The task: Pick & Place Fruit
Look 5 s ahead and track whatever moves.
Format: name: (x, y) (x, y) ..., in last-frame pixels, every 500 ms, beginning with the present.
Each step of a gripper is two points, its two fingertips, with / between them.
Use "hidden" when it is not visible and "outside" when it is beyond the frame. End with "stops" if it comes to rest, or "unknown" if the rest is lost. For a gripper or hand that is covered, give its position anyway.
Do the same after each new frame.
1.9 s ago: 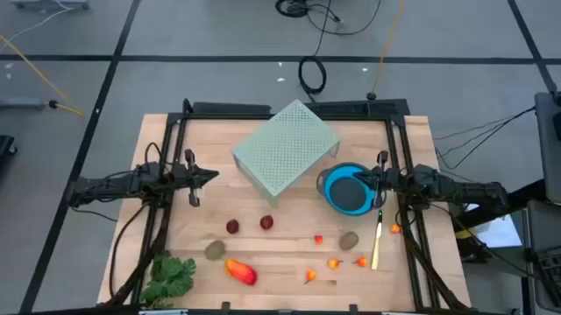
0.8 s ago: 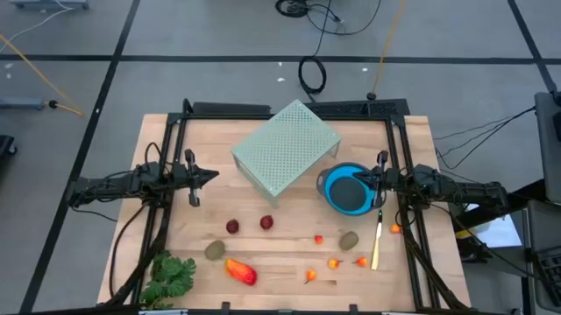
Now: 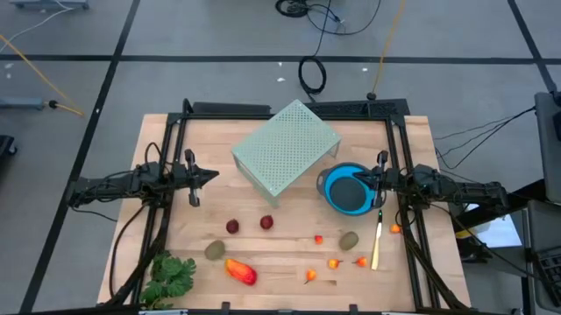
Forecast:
robot's left gripper: (219, 174)/(219, 174) (202, 155)/(202, 156) (200, 151)/(200, 151) (201, 149)/(201, 150) (208, 156)/(208, 156) (210, 156)/(210, 157) (211, 157)/(211, 158) (211, 157)/(211, 157) (211, 157)/(211, 157) (210, 153)/(210, 154) (210, 149)/(211, 152)
robot's right gripper: (352, 175)/(352, 174) (361, 166)/(361, 166) (364, 156)/(364, 156) (372, 151)/(371, 151) (374, 147)/(374, 147) (353, 157)/(353, 157) (359, 169)/(359, 169) (368, 176)/(371, 169) (371, 182)/(380, 169) (368, 181)/(378, 169) (369, 180)/(375, 174)

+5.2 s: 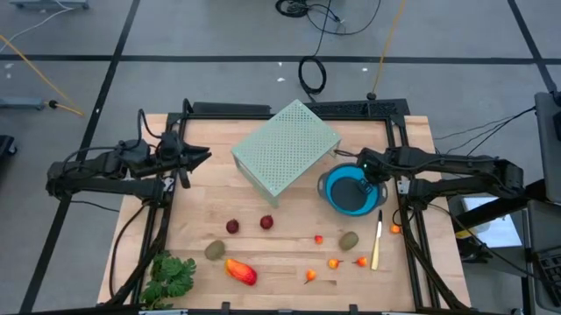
blue and gray colander: (352, 190) (352, 193) (352, 193) (337, 194) (328, 193) (312, 181) (297, 168) (285, 157) (281, 149) (277, 148) (273, 150)
robot's right gripper: (368, 176)/(370, 175) (366, 175)/(367, 174) (362, 173)/(363, 173) (340, 168)/(340, 168) (333, 160)/(333, 160) (317, 159)/(317, 159) (309, 146)/(309, 146) (302, 143)/(302, 142) (299, 136)/(300, 136) (298, 136)/(298, 135) (294, 138)/(295, 138)

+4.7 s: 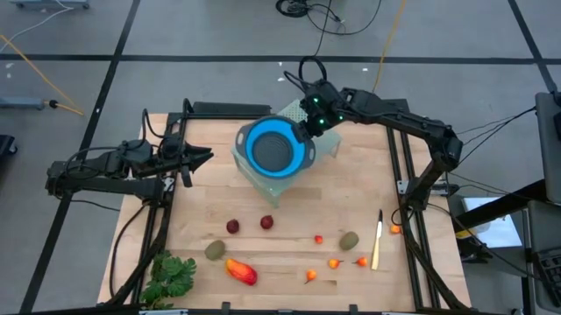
robot's left gripper: (213, 149)/(215, 153) (213, 149)/(215, 153) (213, 149)/(215, 153) (213, 149)/(215, 153) (213, 149)/(215, 153) (213, 149)/(215, 153) (213, 149)/(215, 153) (213, 150)/(215, 154) (213, 149)/(215, 154) (220, 156)/(221, 161) (236, 175)/(236, 181)
robot's right gripper: (296, 135)/(296, 135) (292, 140)/(292, 140) (292, 141)/(292, 141) (290, 141)/(293, 139) (290, 140)/(294, 137) (292, 137)/(296, 134) (306, 124)/(311, 120) (326, 137)/(326, 137) (330, 156)/(330, 156) (332, 164)/(332, 164) (336, 172)/(336, 172)

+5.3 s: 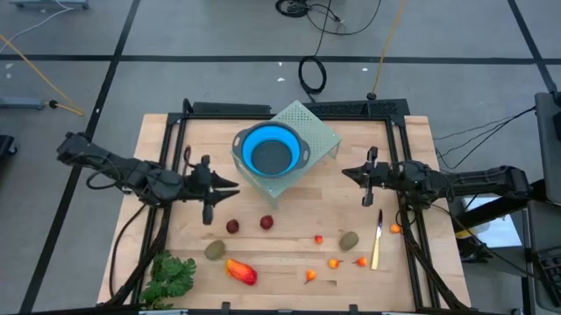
robot's left gripper: (240, 185)/(241, 191) (244, 204)/(245, 210) (248, 220)/(249, 226) (252, 242)/(252, 248) (246, 257)/(246, 263) (244, 267)/(243, 274) (242, 269)/(242, 277) (242, 261)/(242, 285) (244, 261)/(242, 289) stops
robot's right gripper: (342, 171)/(342, 171) (346, 183)/(346, 183) (353, 184)/(353, 184) stops

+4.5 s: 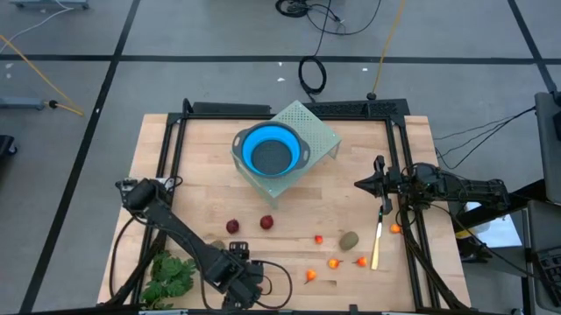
robot's left gripper: (245, 264)/(242, 289) (244, 264)/(241, 291) (240, 263)/(237, 290) (243, 264)/(240, 291) (244, 263)/(238, 289) (242, 261)/(236, 287) (241, 264)/(237, 284) (240, 266)/(237, 280) (239, 263)/(236, 276) (247, 262)/(246, 276) (260, 259)/(261, 273)

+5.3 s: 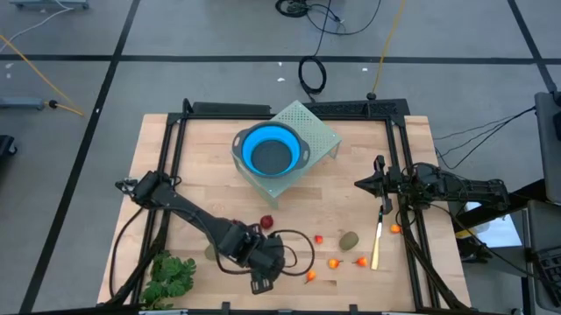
red-orange mango: hidden (263, 260) (263, 261) (271, 252) (280, 241) (281, 221) (264, 201) (246, 193) (244, 206) (256, 223) (270, 225)
robot's left gripper: (266, 255)/(269, 269) (266, 255)/(273, 268) (264, 258)/(273, 268) (269, 247)/(277, 258) (276, 233)/(283, 246) (284, 210)/(292, 223) (265, 189)/(275, 203) (243, 182)/(253, 195) (241, 193)/(251, 206) (264, 226)/(270, 240) (284, 230)/(286, 245)

